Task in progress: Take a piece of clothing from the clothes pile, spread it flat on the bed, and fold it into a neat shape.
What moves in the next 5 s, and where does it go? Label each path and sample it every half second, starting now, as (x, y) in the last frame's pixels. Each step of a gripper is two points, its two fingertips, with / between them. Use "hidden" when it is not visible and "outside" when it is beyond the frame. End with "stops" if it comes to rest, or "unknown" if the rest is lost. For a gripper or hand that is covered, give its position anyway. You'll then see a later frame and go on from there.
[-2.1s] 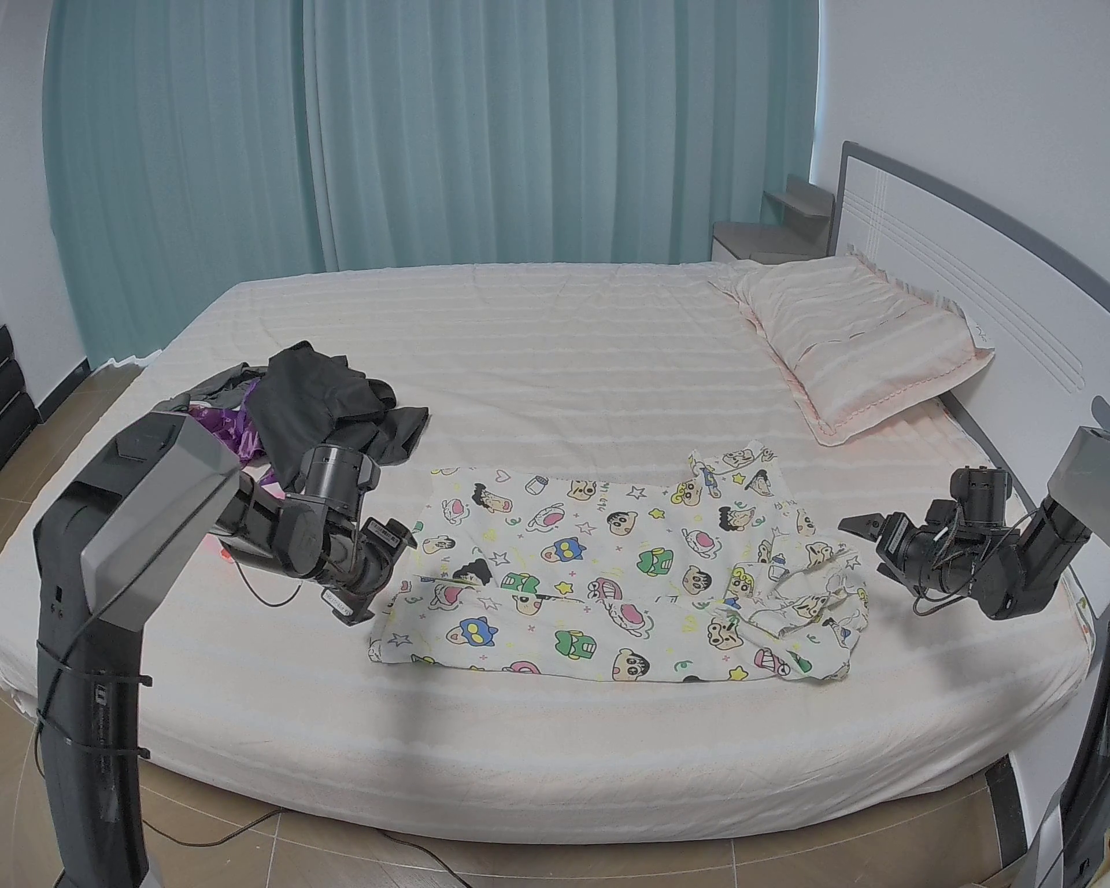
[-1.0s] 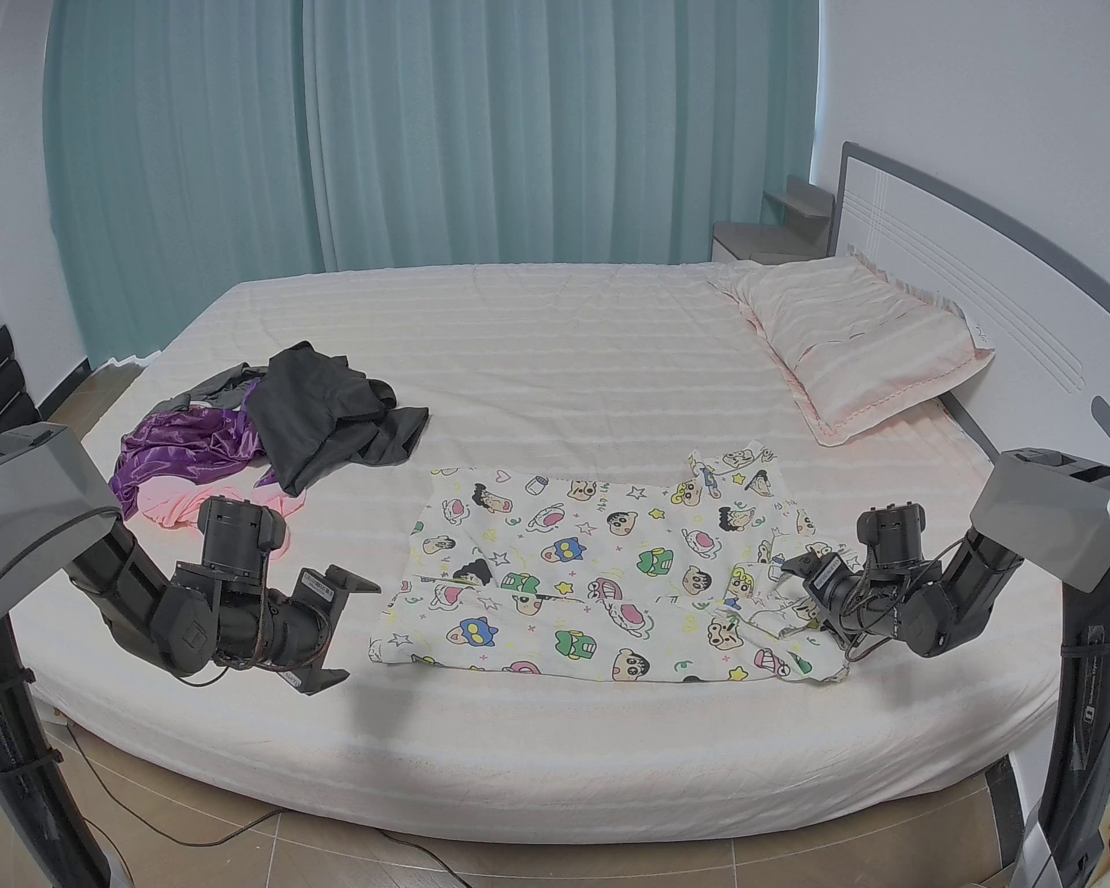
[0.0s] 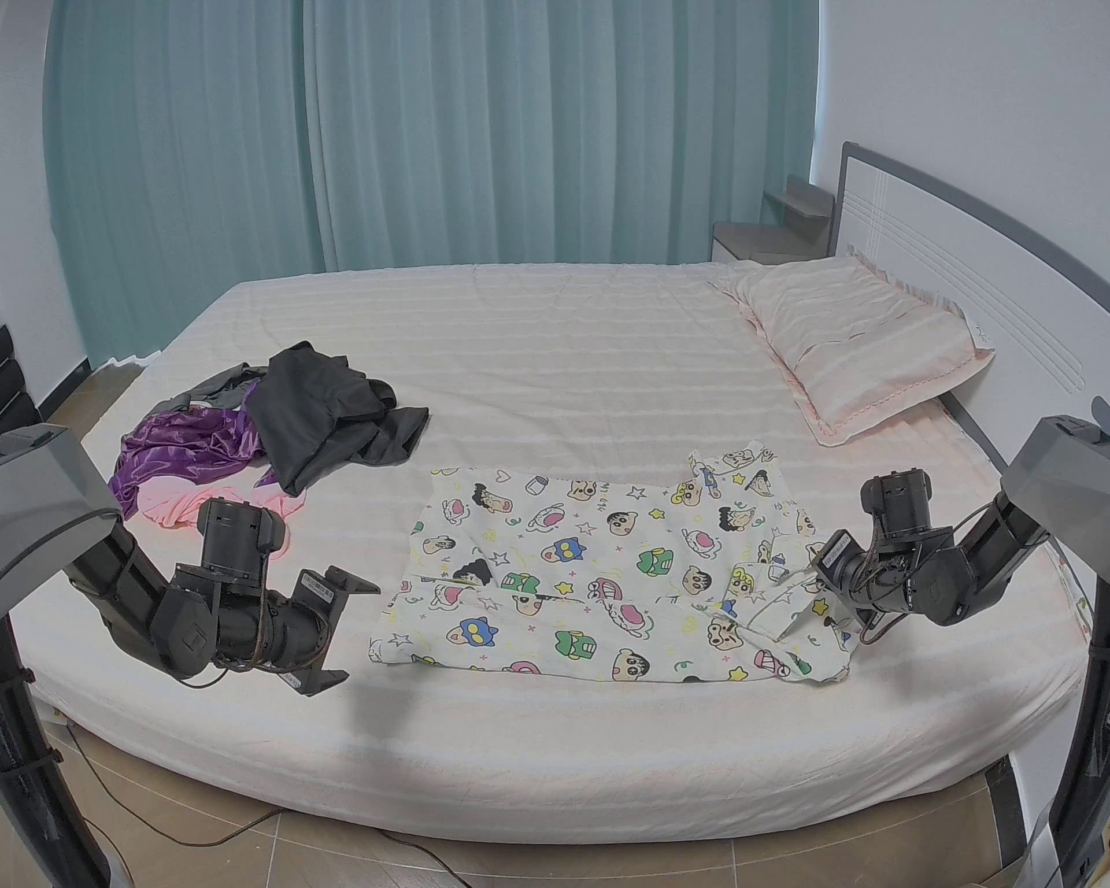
robot's right gripper: (820, 578)/(822, 581) (826, 576)/(828, 578) (824, 587)/(827, 590) (813, 629)/(837, 648) (772, 613)/(834, 660) (666, 600)/(734, 641) (632, 599)/(699, 634) (642, 570)/(706, 604) (649, 558)/(713, 600) (718, 577)/(777, 626) (769, 597)/(817, 646)

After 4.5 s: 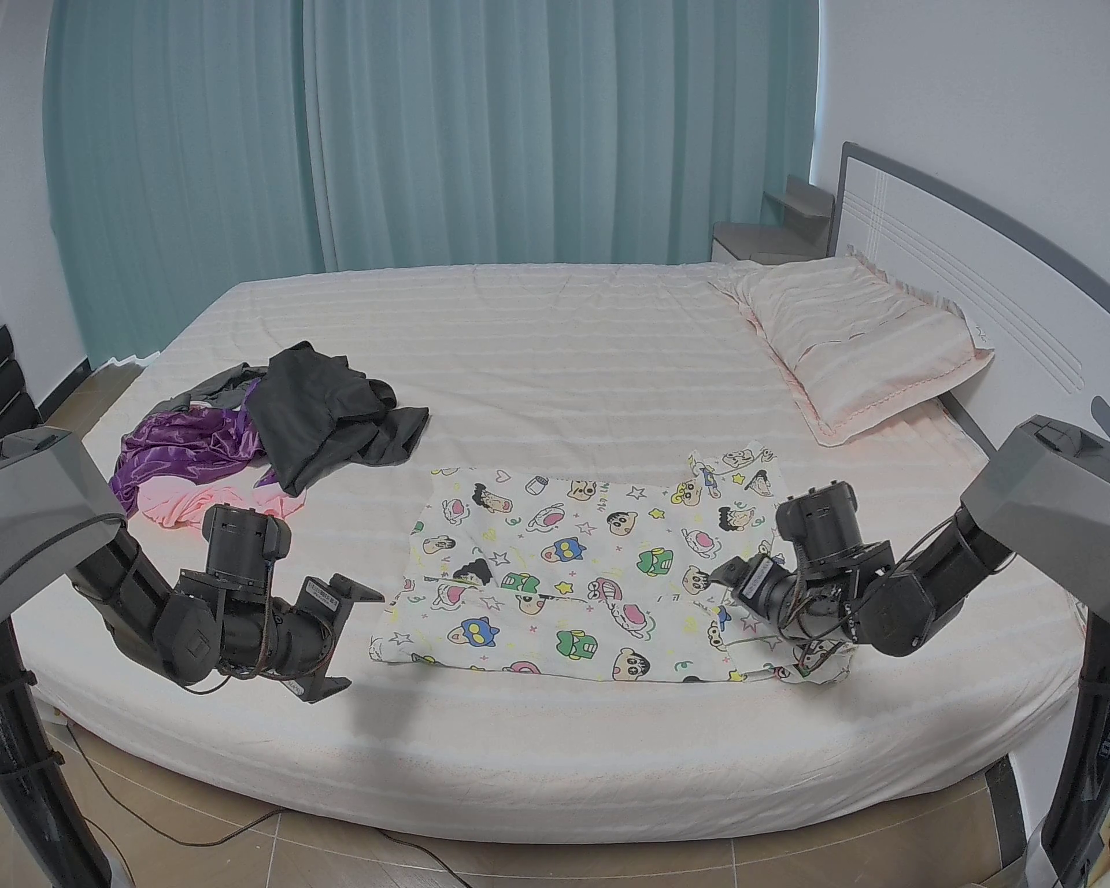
white cartoon-print shirt: (626, 576) (627, 577) (628, 577) (626, 591) (625, 618) (617, 636) (601, 646) (592, 656) (593, 667) (593, 669) (593, 679)
robot's left gripper: (350, 678)/(381, 601) (351, 680)/(383, 603) (351, 680)/(382, 603) (353, 675)/(382, 597) (352, 678)/(381, 599) (353, 674)/(381, 595) (353, 674)/(382, 596) (353, 672)/(381, 594) (332, 630)/(362, 554) (317, 595)/(353, 525) (325, 593)/(366, 531)
robot's right gripper: (718, 577)/(777, 626) (769, 597)/(817, 646) (781, 562)/(824, 617) (802, 546)/(844, 607) (798, 551)/(839, 612) (798, 555)/(839, 616) (798, 557)/(840, 618) (797, 559)/(839, 619) (794, 561)/(837, 621) (792, 566)/(835, 625) (787, 574)/(831, 631)

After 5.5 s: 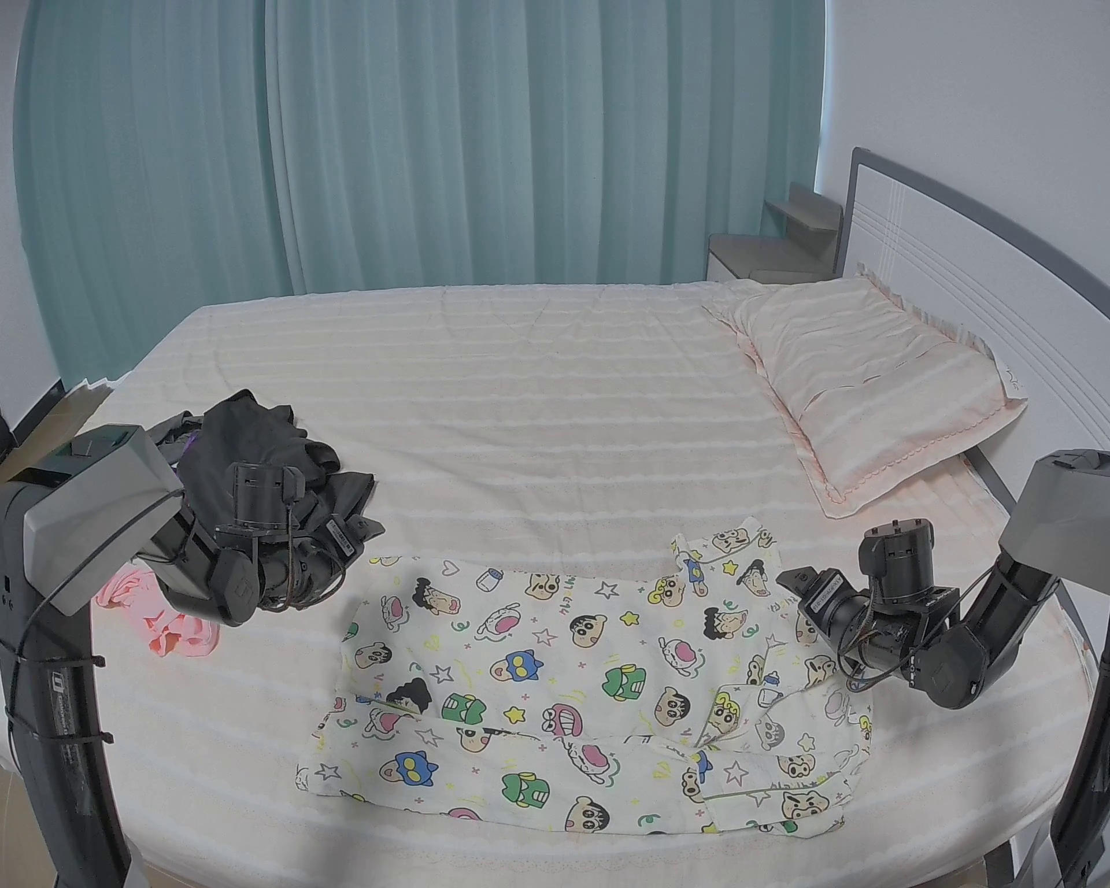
robot's left gripper: (331, 580)/(380, 532) (357, 584)/(410, 549) (359, 574)/(412, 542) (373, 575)/(425, 544) (398, 559)/(402, 557) (381, 562)/(383, 560) (381, 567)/(384, 566) (382, 564)/(385, 562) (374, 537)/(377, 536) stops
robot's right gripper: (783, 580)/(828, 635) (776, 586)/(825, 638) (775, 591)/(825, 641) (778, 592)/(830, 639) (787, 570)/(840, 612) (759, 536)/(813, 573) (733, 547)/(787, 569) (736, 549)/(740, 550) (757, 523)/(760, 524) (755, 531)/(763, 535) (731, 508)/(778, 535)

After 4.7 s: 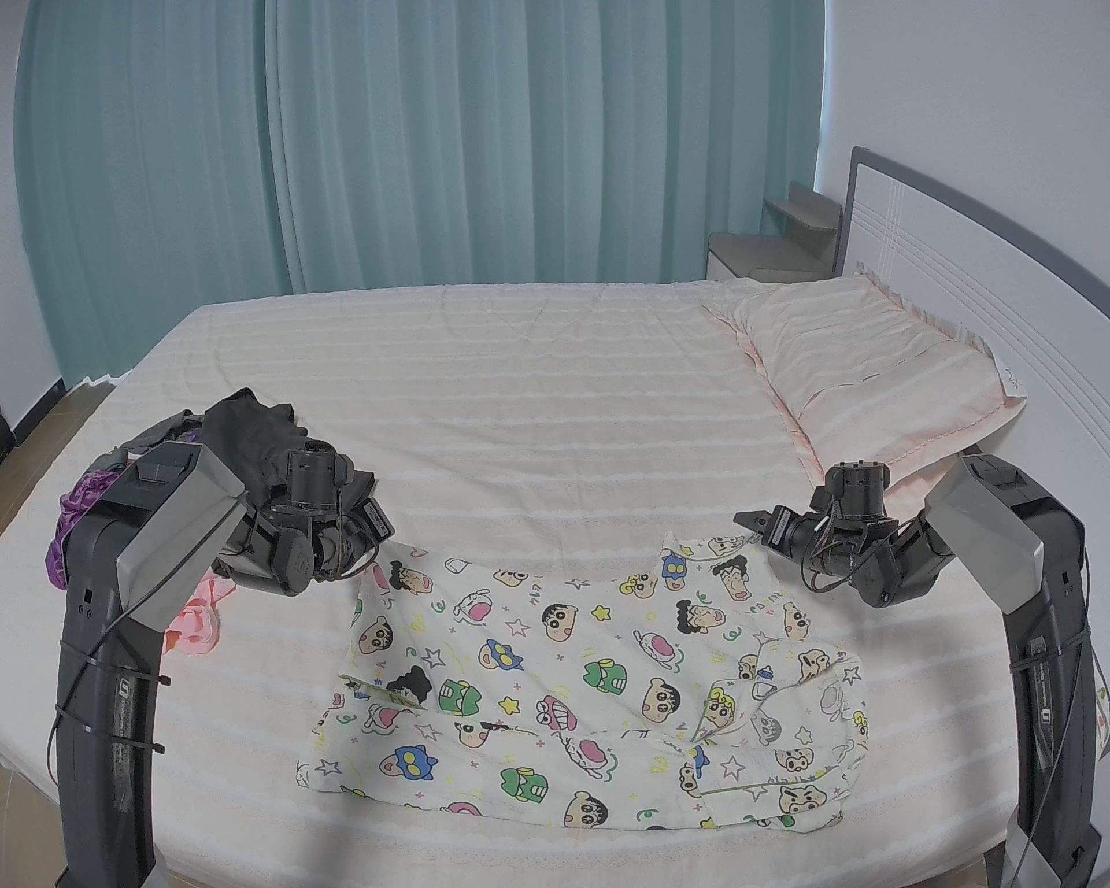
white cartoon-print shirt: (588, 687) (588, 687) (588, 682) (588, 677) (588, 676) (588, 675) (588, 677) (589, 691) (589, 712) (587, 721) (586, 721)
robot's left gripper: (370, 533)/(372, 531) (370, 534)/(372, 532) (368, 535)/(371, 533) (365, 520)/(367, 518) (364, 508)/(366, 506) (364, 525)/(367, 523) (356, 540)/(359, 538) (358, 566)/(360, 564) (361, 622)/(364, 621) (352, 679)/(381, 667) (319, 682)/(375, 639)
robot's right gripper: (739, 519)/(777, 541) (734, 510)/(776, 533) (760, 517)/(762, 519) (765, 492)/(767, 494) (771, 475)/(773, 477) (773, 479)/(775, 481) (788, 482)/(790, 484) (813, 524)/(814, 526) (829, 607)/(831, 608) (817, 679)/(834, 684) (819, 662)/(863, 674)

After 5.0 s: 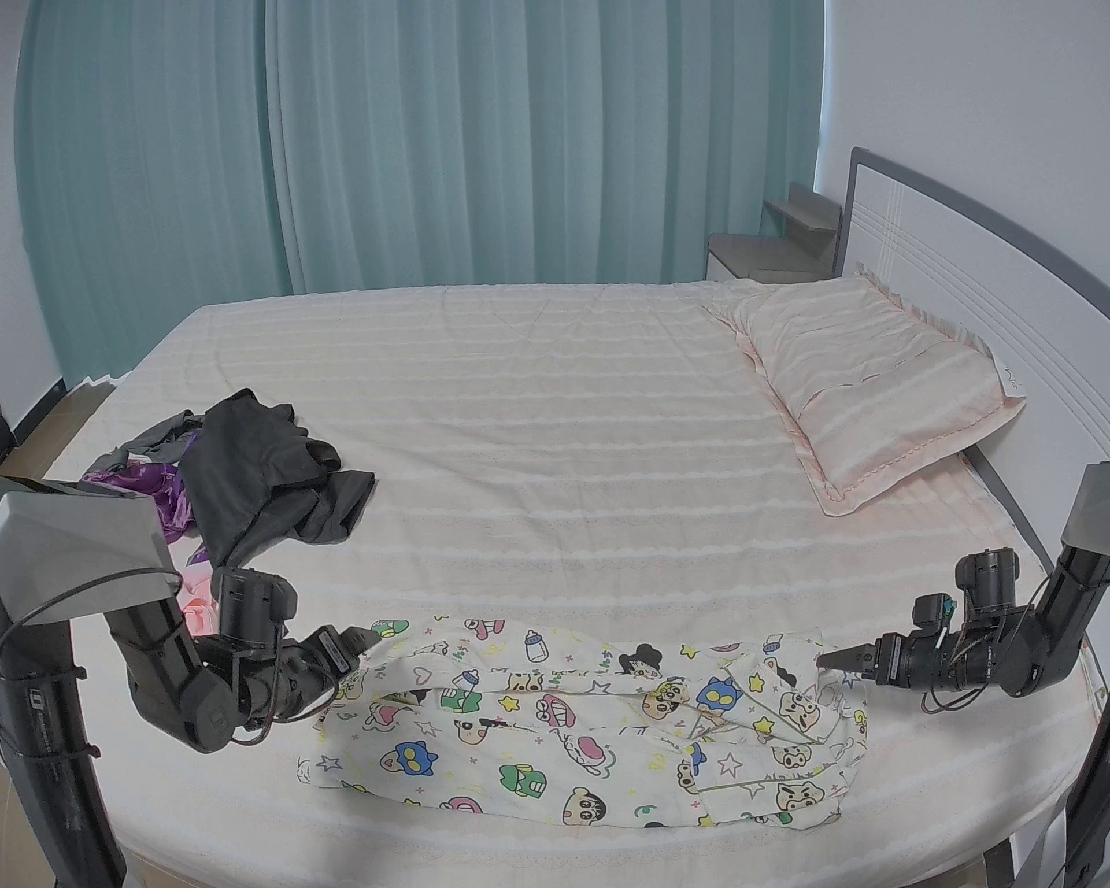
robot's left gripper: (319, 682)/(375, 639) (304, 655)/(326, 580) (309, 664)/(319, 586) stops
robot's right gripper: (819, 662)/(863, 674) (815, 674)/(862, 681) (790, 711)/(841, 712) (789, 729)/(842, 730) (795, 718)/(827, 719) (823, 709)/(826, 708) (814, 668)/(816, 668) (807, 621)/(810, 621) (812, 628)/(815, 628) (796, 611)/(851, 614) (747, 575)/(808, 575)

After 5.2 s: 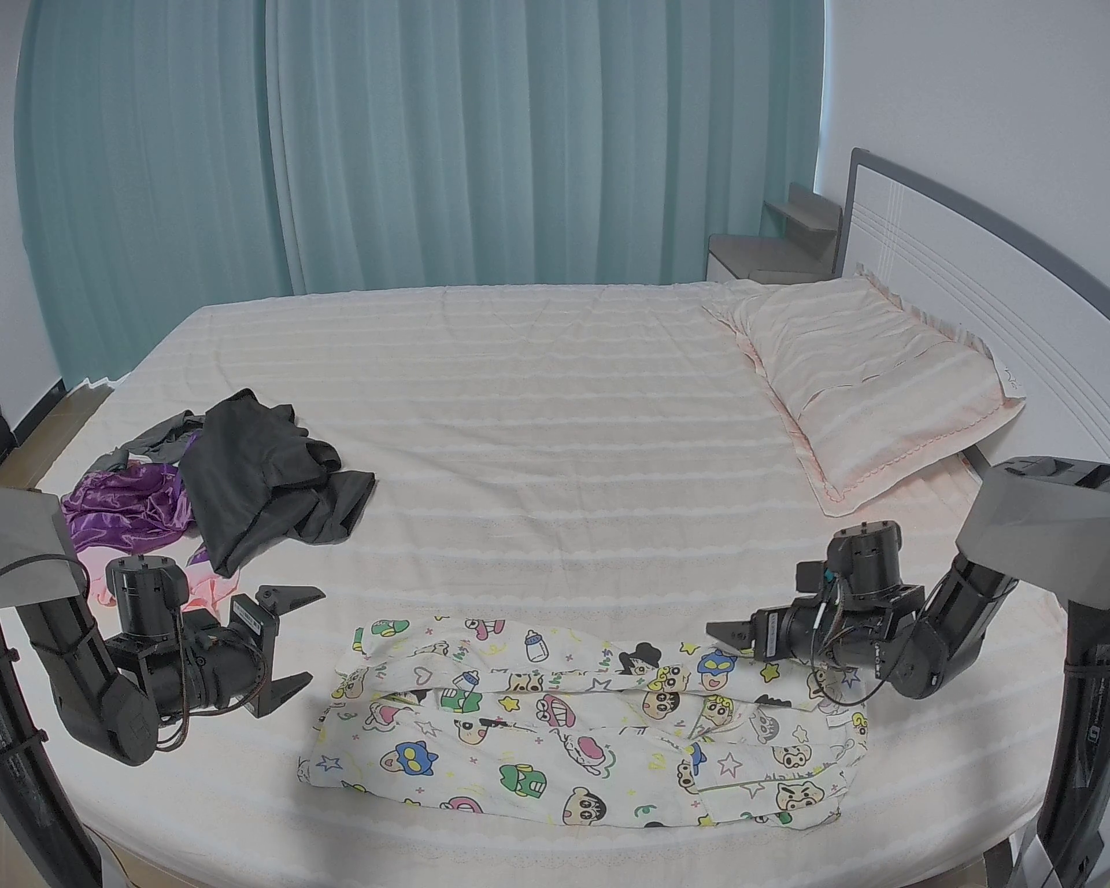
robot's right gripper: (712, 625)/(776, 617) (685, 655)/(750, 633) (708, 645)/(724, 639) (716, 640)/(719, 639) (689, 634)/(692, 632) (676, 631)/(685, 628) (674, 590)/(745, 601) (760, 633)/(820, 676) (758, 652)/(814, 695) (759, 646)/(812, 693) (792, 679)/(795, 681)

